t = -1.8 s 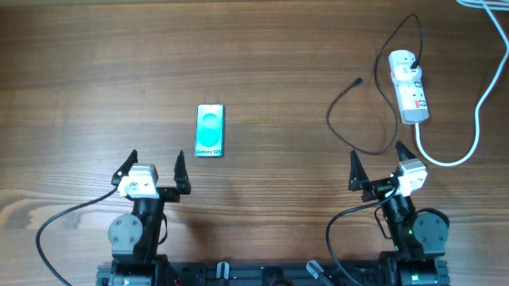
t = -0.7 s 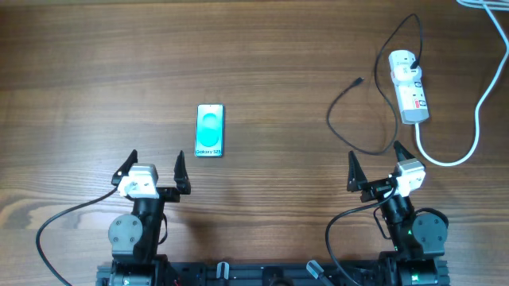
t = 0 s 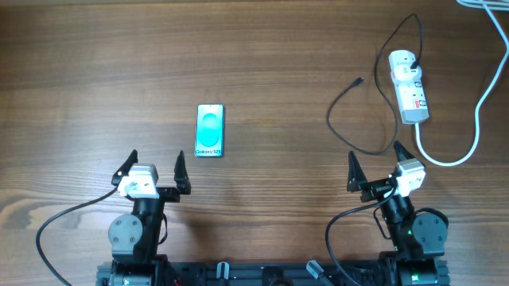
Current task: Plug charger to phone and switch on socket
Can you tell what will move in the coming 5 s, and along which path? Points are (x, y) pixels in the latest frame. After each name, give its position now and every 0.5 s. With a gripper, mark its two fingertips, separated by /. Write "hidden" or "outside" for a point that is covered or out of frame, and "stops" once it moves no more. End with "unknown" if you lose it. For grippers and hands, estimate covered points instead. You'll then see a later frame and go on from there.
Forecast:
robot's left gripper: (137, 151)/(180, 152) (158, 149)/(199, 160) (154, 134)/(196, 145) (167, 113)/(207, 119) (201, 132)/(234, 140) (192, 126)/(227, 128) (194, 133)/(228, 134) (191, 132)/(225, 134) (191, 130)/(221, 130) (200, 137)/(228, 141) (200, 137)/(230, 134)

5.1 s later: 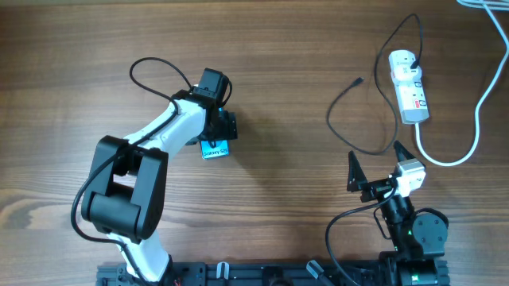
blue-screen Galaxy phone: (212, 133) (212, 133) (213, 140) (215, 145) (224, 142) (233, 139) (239, 138) (240, 139) (241, 126) (241, 103) (236, 100)
robot's left gripper: (200, 137)/(230, 134) (200, 136)/(227, 131) (202, 136)/(223, 132) (202, 146)/(224, 142) (207, 134)/(232, 127) (221, 140)/(244, 127) (231, 147)/(251, 128) (231, 148)/(251, 129) (231, 130)/(250, 114) (237, 112)/(257, 98) (225, 106)/(247, 93)
robot's right gripper: (352, 152)/(394, 142) (352, 152)/(394, 142) (352, 152)/(394, 142) (352, 152)/(394, 142) (352, 152)/(394, 142) (352, 152)/(394, 142) (352, 152)/(394, 142) (352, 152)/(394, 142) (339, 159)/(373, 144) (331, 171)/(333, 170) (321, 164)/(340, 169)

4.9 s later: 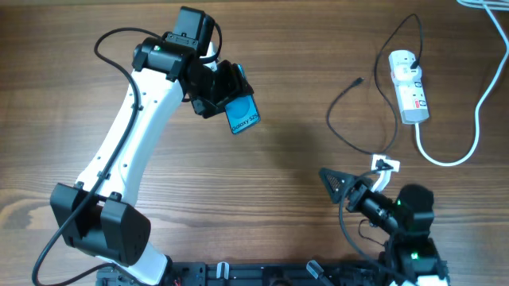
blue-screen Galaxy phone: (237, 100) (234, 100) (237, 101) (248, 102) (259, 104) (272, 108) (279, 113) (279, 114) (279, 115) (277, 118) (270, 128)
robot's left gripper: (228, 107)/(249, 94) (220, 104)/(240, 89) (233, 111)/(253, 95) (240, 110)/(259, 93) (251, 110)/(271, 94) (265, 114)/(285, 98) (272, 119)/(293, 102) (272, 119)/(292, 102) (270, 122)/(290, 105) (261, 124)/(294, 97) (165, 123)/(192, 88)
robot's right gripper: (321, 170)/(338, 174) (296, 151)/(317, 147) (280, 133)/(301, 132) (269, 125)/(287, 120) (269, 123)/(283, 122) (279, 113)/(288, 117) (282, 112)/(288, 115) (283, 113)/(286, 115) (283, 116)/(284, 117) (282, 118)/(282, 119) (276, 130)/(276, 131)

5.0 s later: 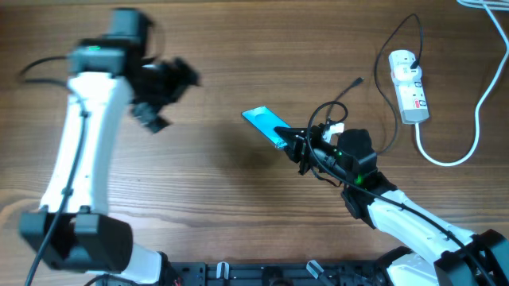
blue-screen Galaxy phone: (270, 128) (263, 115) (263, 117) (263, 117) (265, 114) (267, 111) (271, 106) (270, 101) (247, 108) (224, 114) (217, 121)
robot's left gripper: (165, 123)/(192, 88) (145, 130)/(168, 93) (207, 116)/(233, 87) (246, 121)/(273, 103) (250, 110)/(267, 96) (252, 106)/(266, 94) (259, 98)/(264, 93) (263, 93)/(264, 92) (228, 85)/(229, 84) (196, 109)/(196, 108) (224, 115)/(225, 114)
robot's right gripper: (276, 130)/(276, 131) (272, 118)/(272, 119) (271, 119)/(271, 120) (270, 121)/(270, 122) (272, 117)/(272, 118) (273, 114)/(273, 115) (276, 110)/(275, 111) (278, 107)/(276, 111) (275, 125)/(271, 151) (283, 141)/(297, 154) (316, 134)/(339, 147)

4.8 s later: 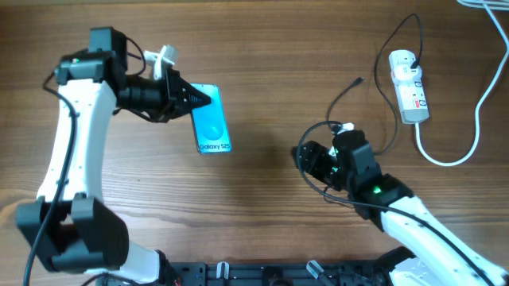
blue-screen Galaxy phone: (210, 118) (228, 126) (246, 133) (253, 135) (252, 135) (253, 134) (252, 132) (238, 126) (235, 124) (239, 101) (245, 78)
black charger cable: (380, 91) (380, 91) (380, 91) (380, 91) (380, 91) (380, 91) (380, 96) (376, 98) (370, 100) (354, 107) (346, 108)
robot's left gripper: (209, 103)/(210, 103) (249, 124)/(250, 123) (255, 121)/(256, 121) (255, 120)/(256, 120) (254, 120)/(255, 120) (254, 119)/(255, 118) (254, 119)/(255, 118) (234, 110)/(234, 109) (233, 110)/(234, 110) (240, 82)/(240, 81) (241, 51)/(241, 51)
robot's right gripper: (296, 151)/(315, 162) (346, 105)/(367, 122) (344, 80)/(361, 93) (352, 78)/(362, 87) (349, 81)/(361, 90) (353, 86)/(353, 86) (337, 111)/(338, 111) (310, 126)/(316, 126) (310, 127)/(311, 127) (287, 152)/(287, 152) (273, 142)/(273, 141)

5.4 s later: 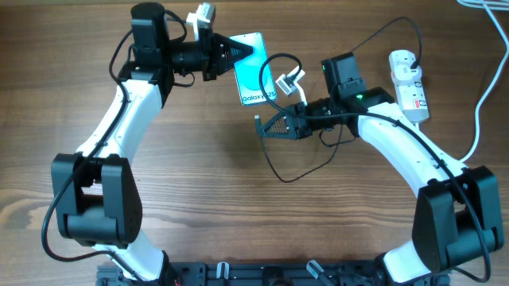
robot's right gripper: (259, 132)/(259, 132) (258, 130)/(258, 130) (258, 129)/(258, 129) (257, 122)/(257, 122) stops

